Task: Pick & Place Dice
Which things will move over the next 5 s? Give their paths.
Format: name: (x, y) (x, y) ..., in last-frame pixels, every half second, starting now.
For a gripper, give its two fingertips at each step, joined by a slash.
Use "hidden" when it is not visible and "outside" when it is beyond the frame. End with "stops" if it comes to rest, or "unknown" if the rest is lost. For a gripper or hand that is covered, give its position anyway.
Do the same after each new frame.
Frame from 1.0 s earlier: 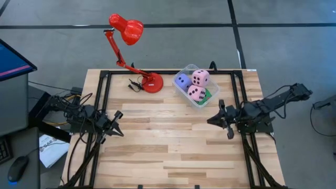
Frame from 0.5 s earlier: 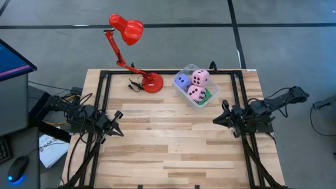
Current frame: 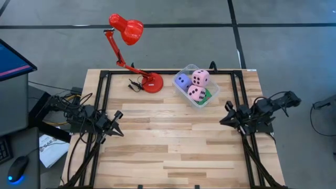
right gripper: (220, 123)/(219, 121) (220, 124)/(219, 122) (215, 129)/(215, 127) stops

